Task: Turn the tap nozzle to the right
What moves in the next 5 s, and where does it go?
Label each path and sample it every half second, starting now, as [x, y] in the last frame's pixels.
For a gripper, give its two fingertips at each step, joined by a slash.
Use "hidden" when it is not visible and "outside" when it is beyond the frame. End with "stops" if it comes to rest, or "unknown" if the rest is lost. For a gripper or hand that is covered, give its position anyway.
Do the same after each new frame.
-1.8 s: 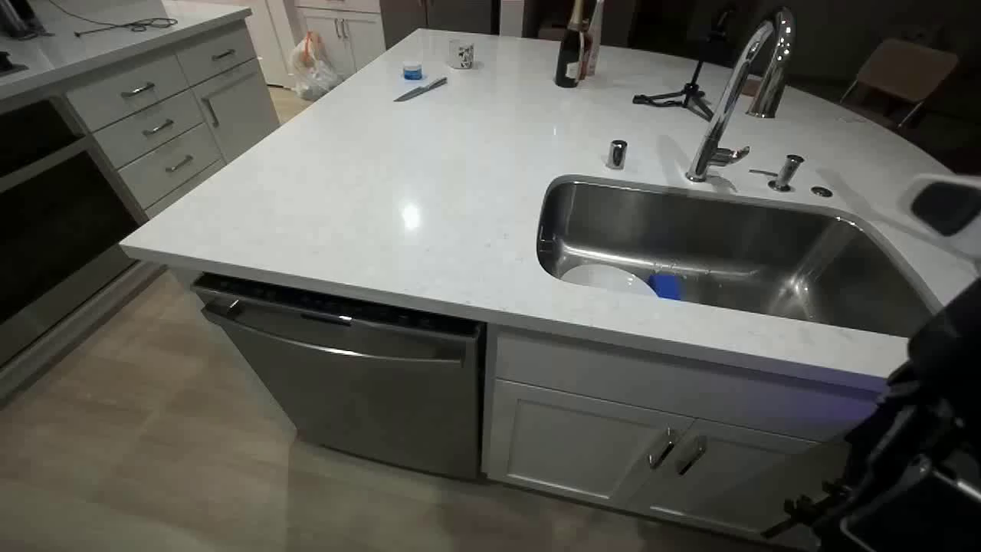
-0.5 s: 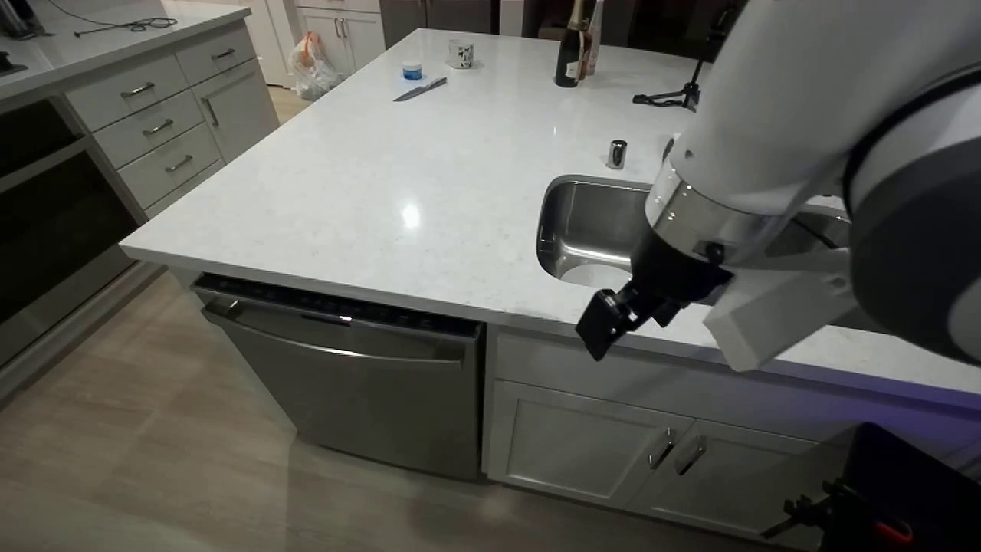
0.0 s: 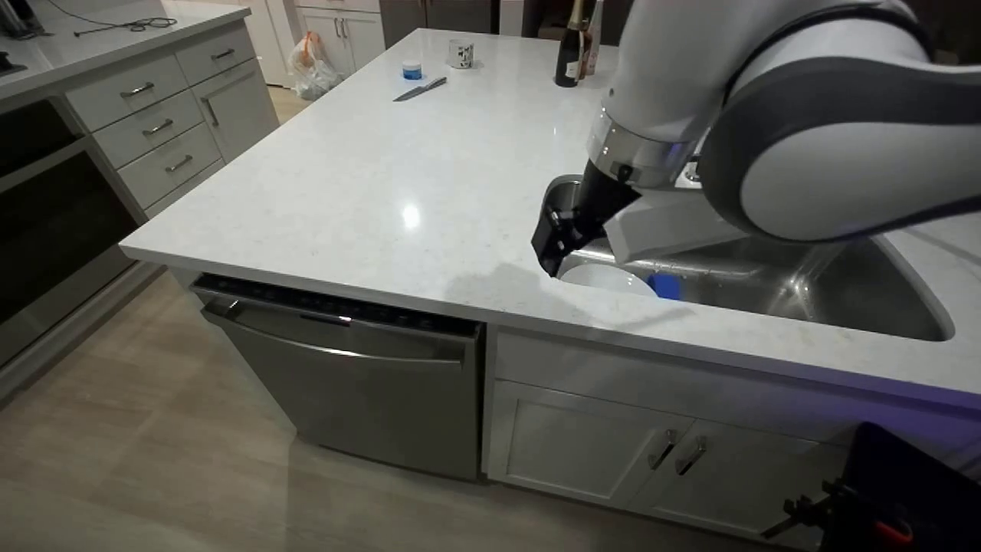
gripper: [614, 259]/[554, 273] [599, 200]/[540, 201] [630, 148]/[573, 147] [669, 118]/[612, 121] [700, 98]/[643, 105] [720, 92]/[665, 97] [739, 86]/[685, 89] [745, 59]/[692, 61] [744, 56]/[722, 56] [744, 52]/[743, 52] [764, 51]/[763, 51]

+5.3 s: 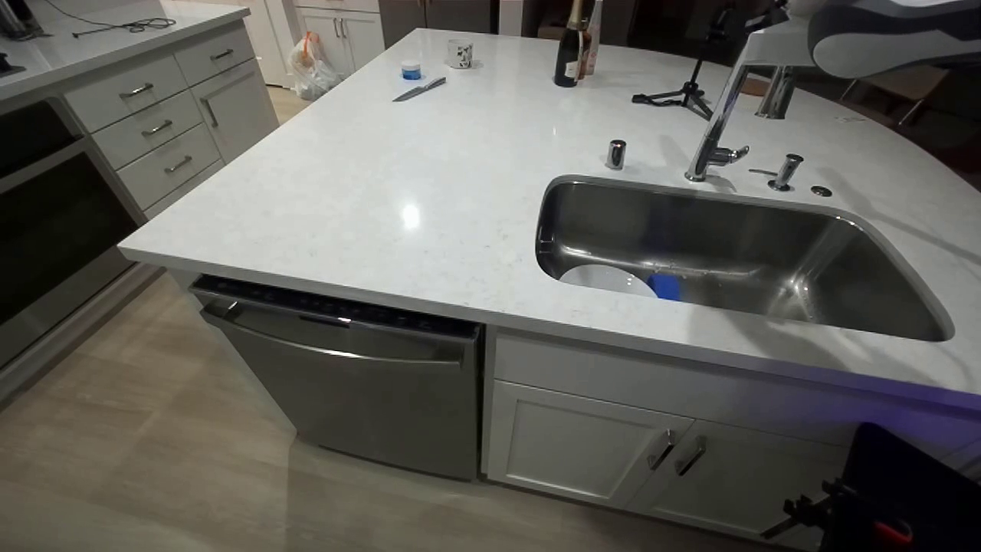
chrome gooseneck tap nozzle: [750, 80] [757, 78] [763, 78] [769, 77] [773, 76] stops
gripper: [775, 54]/[774, 54] [794, 60]/[792, 60] [807, 64]/[805, 64] [823, 68]/[822, 68] [822, 79]/[820, 79] [814, 74]/[812, 74] [815, 68]/[813, 68] [835, 80]/[833, 80] [841, 81]/[839, 81] [840, 83]/[838, 83] [830, 86]/[828, 86]

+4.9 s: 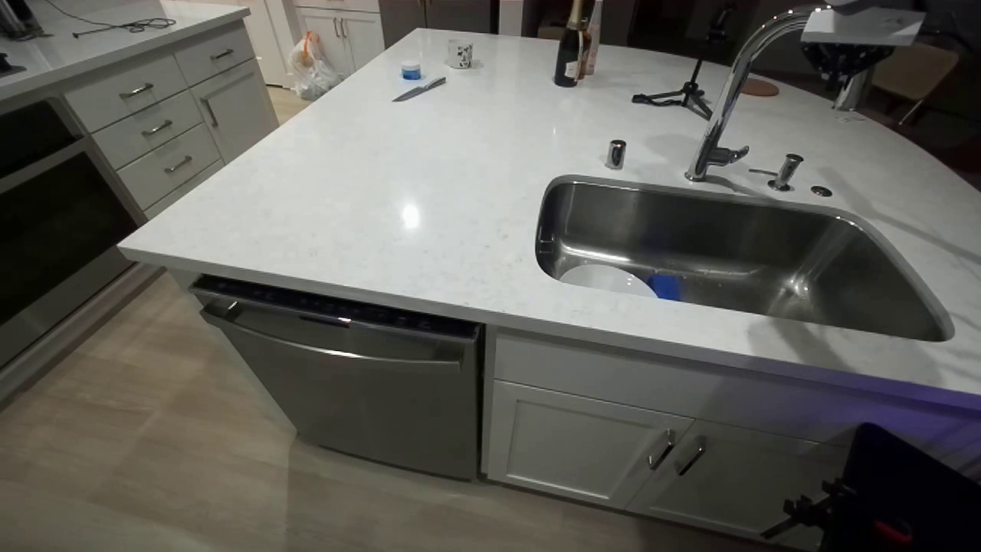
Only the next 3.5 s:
gripper: [831, 87]/[830, 87] [831, 80]/[830, 80] [830, 75]/[828, 75] [818, 75]/[817, 75] [808, 77]/[807, 76] [755, 84]/[754, 84] [739, 85]/[718, 85] [759, 78]/[707, 82]

